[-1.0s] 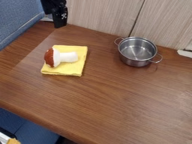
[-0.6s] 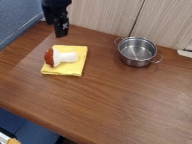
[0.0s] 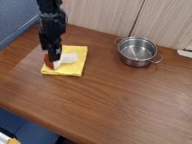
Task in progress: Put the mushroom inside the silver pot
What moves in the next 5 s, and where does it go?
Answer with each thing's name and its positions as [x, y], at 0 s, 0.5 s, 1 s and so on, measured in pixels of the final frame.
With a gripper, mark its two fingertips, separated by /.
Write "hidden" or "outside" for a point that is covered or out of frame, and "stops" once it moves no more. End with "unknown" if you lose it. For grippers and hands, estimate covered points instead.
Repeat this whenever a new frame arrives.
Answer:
brown and white toy mushroom: [59, 59] [59, 59] [59, 52] [76, 37] [122, 32] [141, 44] [141, 48] [140, 49] [140, 49] stops
black robot gripper: [46, 49]/[55, 60] [47, 53]/[55, 63] [47, 47]/[55, 56] [63, 33]/[71, 43] [109, 28]/[116, 37] [129, 39]/[136, 48] [129, 43]/[137, 53] [128, 46]/[136, 57] [124, 39]/[133, 51] [119, 31]/[129, 43] [115, 24]/[125, 35]

